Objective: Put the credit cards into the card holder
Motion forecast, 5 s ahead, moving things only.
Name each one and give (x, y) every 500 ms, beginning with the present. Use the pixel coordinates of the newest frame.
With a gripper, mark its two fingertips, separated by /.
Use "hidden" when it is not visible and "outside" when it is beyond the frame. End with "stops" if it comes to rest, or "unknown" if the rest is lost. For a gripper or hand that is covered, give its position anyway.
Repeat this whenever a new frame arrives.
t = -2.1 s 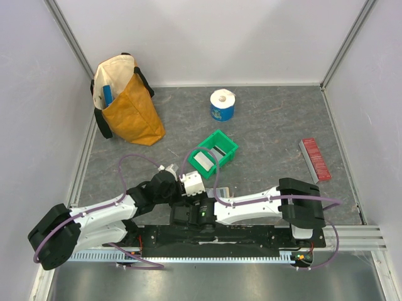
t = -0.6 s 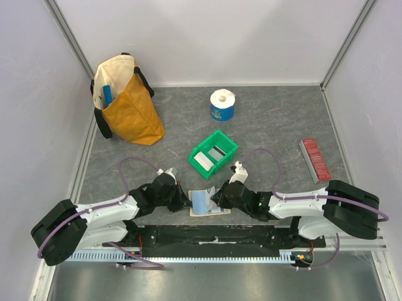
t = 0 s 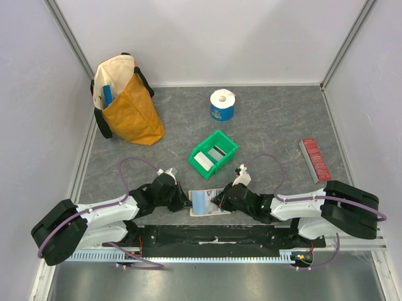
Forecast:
silver credit card: (212, 201) (212, 202) (211, 201) (207, 201) (207, 201) (207, 202) (203, 202) stops
robot's right gripper: (212, 201)/(212, 201) (215, 202)/(215, 202) (212, 202)/(212, 202) (207, 201)/(207, 201) (208, 201)/(213, 202) (210, 198)/(219, 198) (203, 201)/(208, 201) (200, 200)/(205, 200) (201, 202)/(206, 202) (202, 200)/(209, 200) (201, 169)/(216, 166)

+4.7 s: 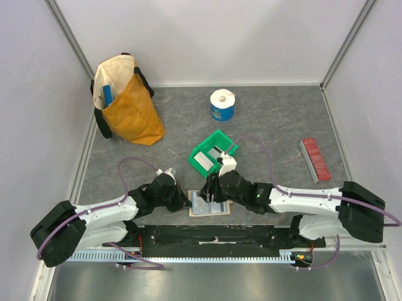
black credit card: hidden hidden hidden hidden hidden hidden hidden (209, 158) (210, 158) (212, 152) (215, 148)
robot's right gripper: (200, 192)/(210, 190) (199, 159)/(215, 156) (196, 155)/(211, 151) (195, 162)/(209, 157) (196, 161)/(207, 157) (200, 159)/(206, 157) (203, 157)/(205, 157) (207, 154)/(207, 154) (210, 156)/(211, 155) (212, 152)/(212, 152) (213, 139)/(213, 139)

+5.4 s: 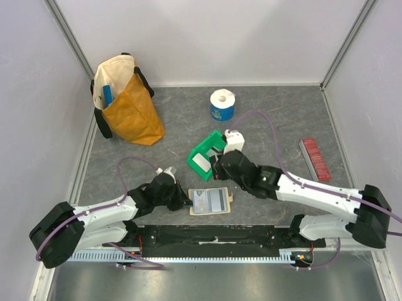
black credit card: (215, 167) (201, 192) (198, 190) (197, 190) (198, 190) (198, 190) hidden hidden hidden hidden hidden
robot's right gripper: (215, 165)/(215, 165) (203, 189)/(203, 189) (199, 188)/(199, 188) (199, 188)/(199, 188) (198, 186)/(198, 186) (199, 189)/(199, 189) (195, 192)/(195, 192) (195, 193)/(195, 193) (199, 192)/(199, 192) (197, 190)/(197, 190) (195, 191)/(195, 191)

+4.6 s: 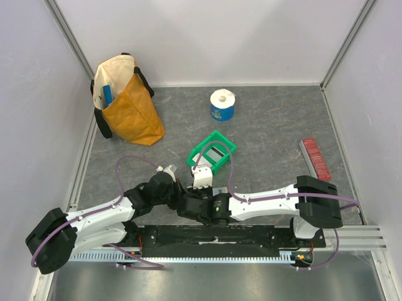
robot's right gripper: (196, 191)/(196, 191) (195, 191)/(195, 191) (195, 194)/(195, 194) (198, 194)/(198, 194) (200, 191)/(200, 191) (198, 190)/(198, 190) (196, 195)/(196, 195) (200, 197)/(200, 197) (221, 193)/(221, 193) (210, 194)/(210, 194) (212, 197)/(212, 197)

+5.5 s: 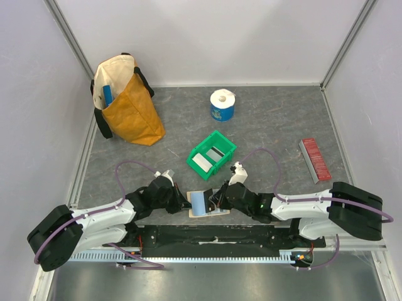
black credit card: (209, 201) (209, 201) (209, 201) (209, 202) (209, 202) (209, 202) (206, 201) (205, 201) (203, 202) stops
robot's right gripper: (211, 197)/(211, 197) (211, 199)/(211, 199) (211, 199)/(211, 199) (211, 200)/(211, 200) (211, 200)/(211, 200) (211, 200)/(211, 200) (209, 200)/(209, 200) (206, 199)/(206, 199) (206, 200)/(206, 200) (203, 201)/(203, 201) (205, 199)/(210, 200)

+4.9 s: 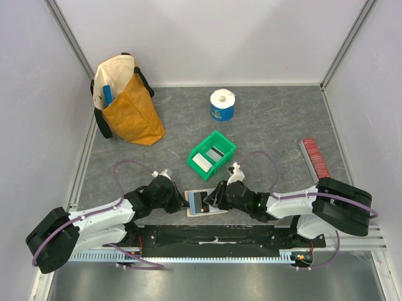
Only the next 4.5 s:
robot's right gripper: (205, 199)/(210, 200) (200, 200)/(205, 200) (199, 201)/(202, 201) (201, 198)/(205, 198) (203, 179)/(218, 177) (198, 162)/(215, 159) (198, 158)/(213, 154) (194, 158)/(208, 154) (191, 160)/(206, 156) (190, 161)/(203, 157)

